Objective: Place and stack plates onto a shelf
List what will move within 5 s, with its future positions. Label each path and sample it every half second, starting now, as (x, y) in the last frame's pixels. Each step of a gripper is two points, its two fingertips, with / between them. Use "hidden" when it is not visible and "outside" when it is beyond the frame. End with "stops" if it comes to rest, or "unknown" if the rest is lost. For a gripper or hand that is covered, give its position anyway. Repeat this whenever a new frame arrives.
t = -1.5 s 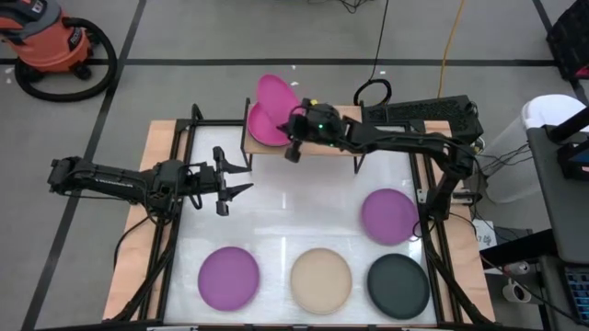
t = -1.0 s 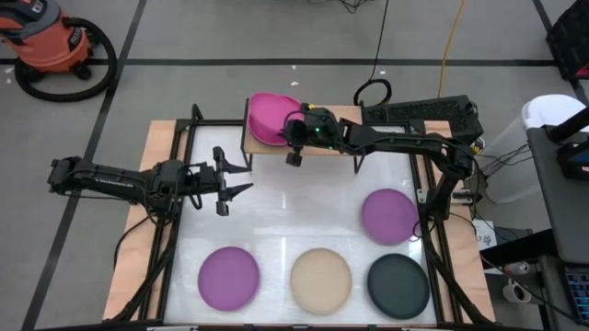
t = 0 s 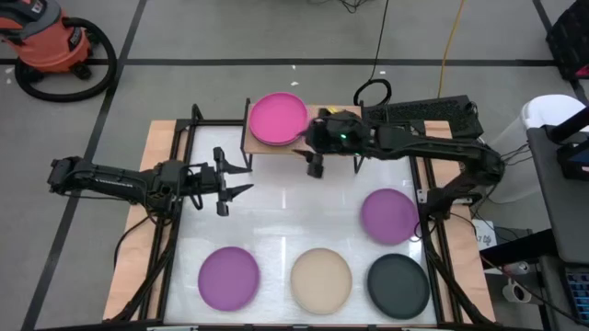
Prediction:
purple plate: (228, 279) (228, 279) (228, 279) (228, 279) (228, 279) (229, 278) (229, 278) (229, 277) (265, 218) (314, 128) (337, 117)
robot's left gripper: (253, 171)/(254, 185) (253, 172)/(254, 186) (260, 195)/(259, 210) (262, 224)/(259, 237) (253, 238)/(248, 250) (244, 234)/(239, 246) (243, 241)/(238, 252) (240, 247)/(240, 248) (269, 203)/(269, 204) (295, 100)/(295, 100) (318, 93)/(318, 94)
robot's right gripper: (293, 149)/(296, 135) (322, 179)/(325, 165) (321, 205)/(323, 192) (331, 207)/(333, 194) (343, 200)/(344, 188) (344, 199)/(346, 187) (344, 199)/(346, 187) (344, 199)/(346, 187) (344, 199)/(346, 187) (353, 196)/(354, 183) (358, 199)/(358, 185)

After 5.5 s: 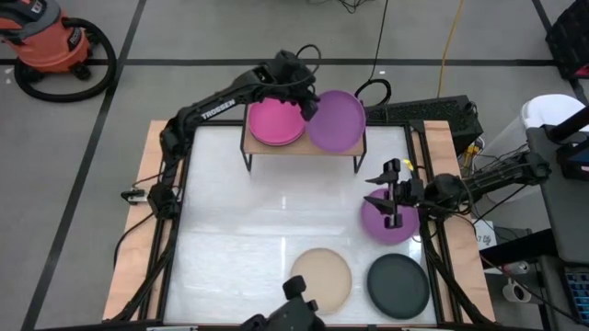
purple plate: (389, 216) (389, 216) (389, 216) (389, 216) (389, 216) (389, 216) (389, 216) (392, 214) (380, 211) (359, 206) (348, 171)
robot's left gripper: (317, 98)/(318, 99) (315, 96)/(316, 97) (317, 98)/(318, 99) (316, 97)/(318, 101) (295, 87)/(296, 94) (262, 124)/(262, 131) (256, 143)/(257, 149) stops
robot's right gripper: (365, 196)/(365, 182) (365, 189)/(367, 175) (364, 190)/(366, 175) (364, 190)/(366, 175) (360, 179)/(364, 165) (353, 197)/(355, 184) (357, 220)/(361, 209) (362, 221)/(367, 212) (366, 222)/(371, 215) (362, 221)/(362, 221) (344, 206)/(344, 206)

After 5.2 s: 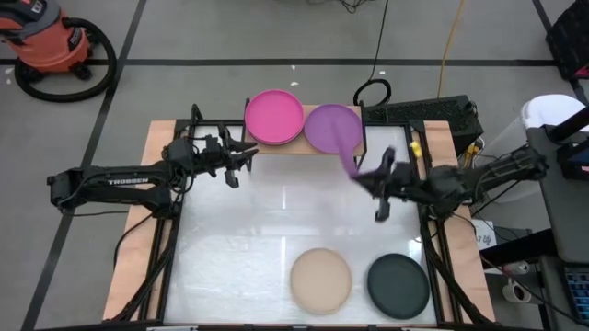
purple plate: (346, 149) (343, 129) (340, 109) (336, 116) (333, 123) stops
beige plate: (321, 280) (321, 280) (321, 280) (321, 280) (321, 280) (321, 280) (321, 280) (321, 280) (323, 280) (327, 267) (331, 204)
robot's left gripper: (257, 144)/(258, 150) (257, 144)/(258, 150) (258, 145)/(259, 151) (258, 145)/(259, 151) (260, 152)/(261, 158) (274, 205)/(272, 212) (282, 268)/(278, 271) (293, 274)/(287, 275) (301, 272)/(290, 275) (301, 267)/(298, 267) (304, 225)/(303, 226)
robot's right gripper: (350, 177)/(350, 177) (346, 120)/(346, 120) (328, 132)/(328, 132) (326, 142)/(328, 139) (326, 147)/(331, 138) (337, 173)/(340, 161) (343, 183)/(345, 171) (343, 183)/(346, 171) (343, 183)/(346, 171) (343, 184)/(346, 172) (348, 179)/(351, 167)

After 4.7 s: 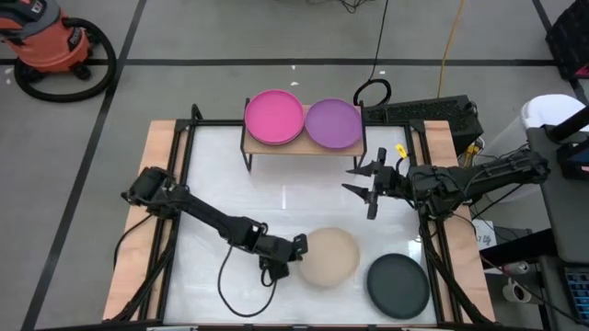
beige plate: (329, 257) (332, 169) (335, 148) (338, 127) (339, 119) stops
dark green plate: (399, 286) (399, 286) (399, 286) (399, 286) (399, 286) (399, 286) (399, 286) (399, 286) (394, 280) (372, 252) (351, 225)
robot's left gripper: (302, 260)/(301, 260) (308, 183)/(308, 184) (313, 131)/(312, 132) (319, 124)/(315, 129) (294, 102)/(292, 114) (267, 105)/(268, 119) (259, 139)/(261, 152) (260, 161)/(260, 173) stops
robot's right gripper: (343, 184)/(346, 172) (355, 175)/(357, 163) (360, 176)/(363, 163) (359, 177)/(362, 164) (359, 180)/(361, 167) (357, 185)/(360, 173) (367, 211)/(370, 201) (379, 248)/(380, 239) (381, 259)/(381, 250) (385, 255)/(385, 254) (364, 235)/(364, 235)

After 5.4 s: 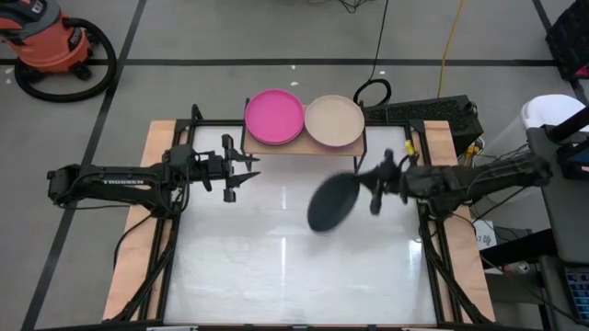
dark green plate: (333, 202) (329, 143) (328, 129) (327, 114) (330, 107) (334, 113) (333, 120) stops
robot's left gripper: (260, 160)/(260, 172) (260, 160)/(260, 172) (260, 160)/(260, 172) (260, 160)/(260, 172) (260, 160)/(260, 173) (260, 161)/(261, 173) (256, 159)/(257, 172) (236, 146)/(239, 158) (216, 137)/(221, 147) (208, 136)/(213, 143) (207, 145)/(207, 145)
robot's right gripper: (351, 180)/(351, 180) (355, 129)/(355, 129) (346, 114)/(346, 114) (347, 111)/(347, 111) (357, 101)/(357, 101) (357, 106)/(359, 106) (364, 110)/(370, 105) (373, 133)/(376, 129) (372, 150)/(373, 147) (371, 148)/(372, 146) (385, 156)/(385, 155)

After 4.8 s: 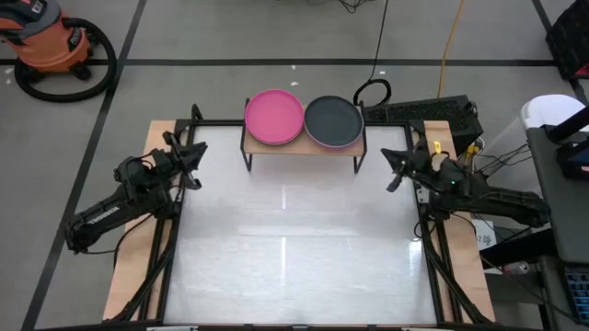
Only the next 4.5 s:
robot's left gripper: (207, 143)/(208, 146) (210, 148)/(210, 148) (212, 152)/(213, 152) (219, 157)/(219, 157) (224, 162)/(224, 162) stops
robot's right gripper: (381, 148)/(381, 148) (384, 164)/(384, 164) (379, 170)/(379, 170) (372, 176)/(372, 176) (371, 177)/(371, 177) (371, 177)/(371, 177) (374, 169)/(374, 169) stops

